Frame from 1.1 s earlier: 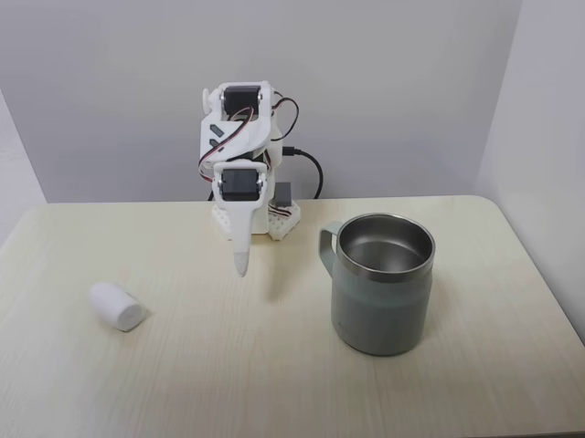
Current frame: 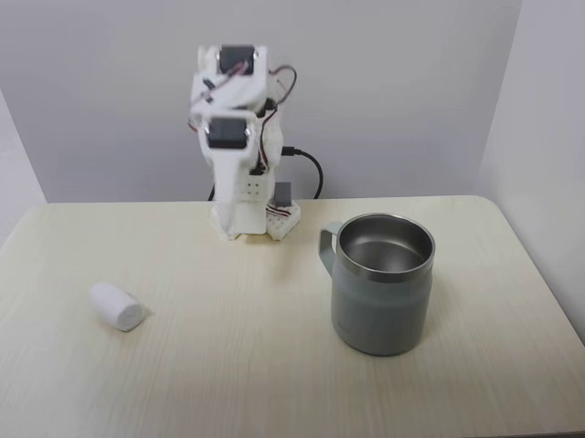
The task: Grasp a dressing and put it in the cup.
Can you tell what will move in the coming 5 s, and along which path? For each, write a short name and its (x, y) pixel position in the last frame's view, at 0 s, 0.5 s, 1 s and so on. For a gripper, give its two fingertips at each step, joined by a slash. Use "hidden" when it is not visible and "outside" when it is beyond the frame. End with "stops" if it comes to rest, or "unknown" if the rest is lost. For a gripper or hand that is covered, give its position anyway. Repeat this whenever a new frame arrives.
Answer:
white gauze roll: (117, 306) (117, 306) (117, 306) (120, 300) (127, 287) (134, 245) (140, 203) (267, 184) (377, 183) (378, 216) hidden
white robot gripper: (226, 232)/(229, 226) (130, 216)/(160, 211) (93, 289)/(137, 256) (105, 322)/(137, 285) (122, 305)/(138, 286) (130, 262)/(142, 247) (137, 219)/(146, 208) (277, 200)/(268, 193) (395, 197)/(371, 191) (402, 228)/(372, 220) (427, 227)/(374, 221)

